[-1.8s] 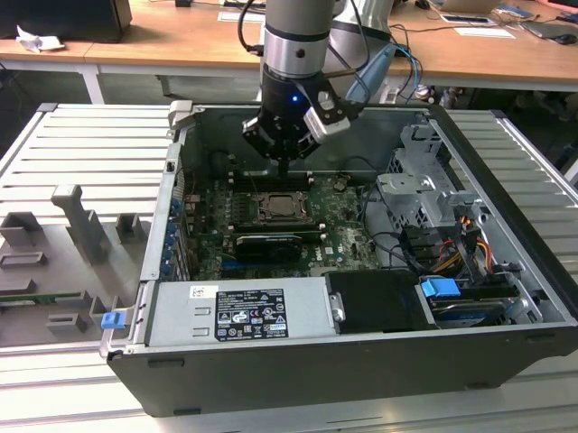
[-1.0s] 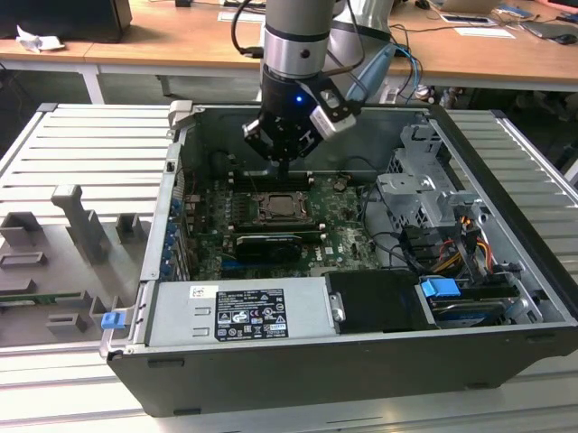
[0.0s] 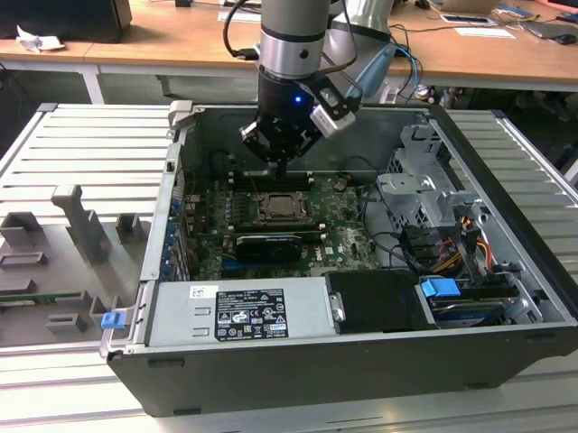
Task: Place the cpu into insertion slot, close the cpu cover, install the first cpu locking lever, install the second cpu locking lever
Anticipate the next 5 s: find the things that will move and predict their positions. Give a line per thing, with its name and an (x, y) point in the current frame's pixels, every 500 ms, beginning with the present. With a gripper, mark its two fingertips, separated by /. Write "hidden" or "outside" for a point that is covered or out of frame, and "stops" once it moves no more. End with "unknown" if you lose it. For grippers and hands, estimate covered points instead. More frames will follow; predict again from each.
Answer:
gripper: (281, 191)/(281, 191) (278, 191)/(278, 191) (278, 192)/(278, 192) (271, 193)/(271, 193) (267, 193)/(267, 194) (263, 194)/(262, 194) (260, 194)/(259, 194) (257, 194)/(256, 194) (250, 195)/(250, 195) (241, 195)/(240, 195) (240, 192)/(239, 192)

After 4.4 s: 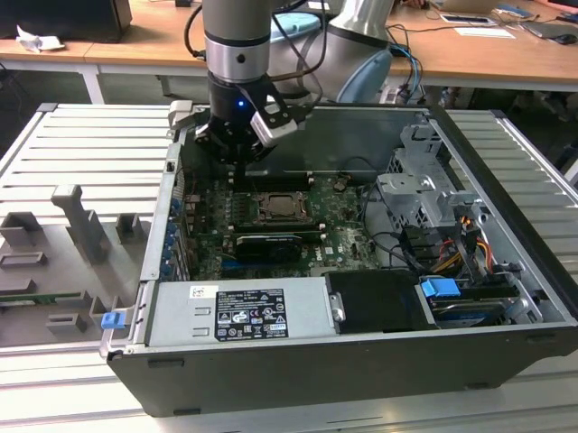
metal CPU locking lever: (254, 184) (254, 184) (254, 184) (254, 184) (255, 183) (256, 183) (257, 183) (259, 182) (277, 185) stops
gripper: (241, 195)/(241, 195) (240, 192)/(239, 192) (239, 187)/(239, 188) (240, 186)/(240, 186) (244, 186)/(244, 186) (247, 186)/(246, 186) (249, 186)/(249, 186) (258, 186)/(258, 186) (270, 188)/(270, 188) stops

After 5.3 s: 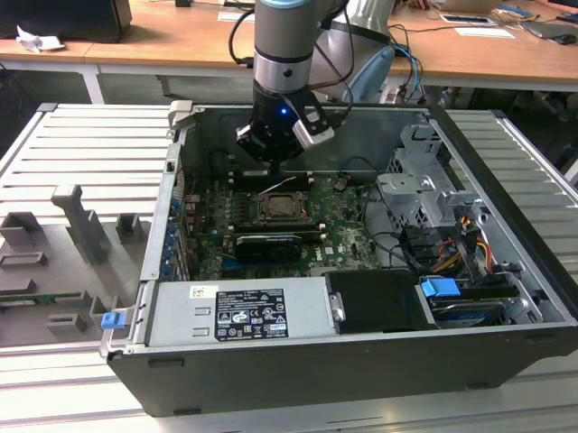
gripper: (276, 188)/(276, 188) (278, 189)/(278, 189) (279, 189)/(279, 189) (280, 189)/(279, 189) (281, 188)/(281, 188) (284, 192)/(283, 192) (287, 193)/(287, 193) (289, 195)/(288, 195) (291, 197)/(290, 197) stops

